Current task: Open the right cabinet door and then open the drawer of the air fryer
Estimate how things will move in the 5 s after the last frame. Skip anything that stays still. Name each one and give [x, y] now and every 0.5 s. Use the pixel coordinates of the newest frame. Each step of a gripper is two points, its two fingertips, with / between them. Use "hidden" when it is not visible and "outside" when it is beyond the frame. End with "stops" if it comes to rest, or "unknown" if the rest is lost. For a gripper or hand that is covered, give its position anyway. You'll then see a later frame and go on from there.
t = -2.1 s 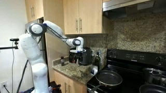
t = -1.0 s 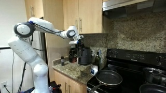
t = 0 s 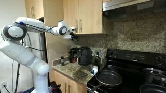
gripper: [78, 40]/[73, 41] [79, 37]/[75, 37] [80, 35]/[76, 35] [75, 22]/[71, 22] [78, 24]/[73, 24] [81, 27]/[77, 27] [83, 26]/[80, 26] [80, 28]/[78, 28] [81, 27]/[77, 27] [82, 25]/[79, 25] [83, 27]/[80, 27]

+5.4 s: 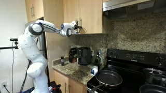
gripper: [82, 27]/[81, 27] [81, 26]/[81, 27] [79, 15]/[78, 16] [79, 17]/[76, 17] [76, 24]/[72, 23] [77, 24]/[73, 23] [80, 23]/[76, 23] [81, 25]/[77, 25] [80, 27]/[77, 27] [81, 27]/[79, 27] [80, 27]/[79, 27]

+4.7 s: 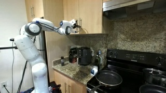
wooden cabinet door with metal handle: [91, 17] [91, 17] [91, 17] [91, 17] [91, 17] [90, 17] [90, 17] [88, 17] stops
gripper: [80, 27]/[80, 27] [80, 26]/[78, 26] [81, 25]/[77, 24] [83, 24]/[79, 24] [81, 25]/[80, 25] [81, 25]/[81, 25] [81, 24]/[80, 24] [78, 23]/[77, 23] [76, 21]/[76, 21] [76, 20]/[76, 20] [77, 19]/[76, 19]

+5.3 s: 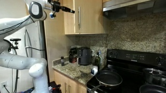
gripper: [74, 11]/[74, 11] outside outside outside outside [42, 7]/[39, 8] [52, 20]/[48, 21] [54, 28]/[51, 28] [57, 42]/[54, 42] [59, 47]/[55, 47] [66, 52]/[62, 51]

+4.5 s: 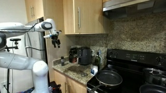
gripper: [60, 48]/[56, 48] [66, 52]/[63, 51] [69, 54]/[65, 54] [72, 60]/[69, 59] [73, 59]/[70, 58] [75, 59]/[72, 57] [76, 60]/[73, 59] [78, 60]/[74, 59] [80, 58]/[77, 57] stops

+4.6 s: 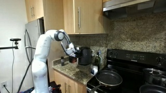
black air fryer drawer: [83, 60] [83, 60] [83, 60] [82, 60] [81, 61] stops
gripper: [80, 58]/[77, 57] [80, 58]/[78, 58] [79, 58]/[78, 58] [79, 59]/[78, 58] [78, 59]/[77, 59] [77, 60]/[76, 59] [76, 60]/[74, 60] [75, 60]/[74, 60] [77, 59]/[75, 59] [78, 59]/[75, 59] [78, 58]/[74, 58]

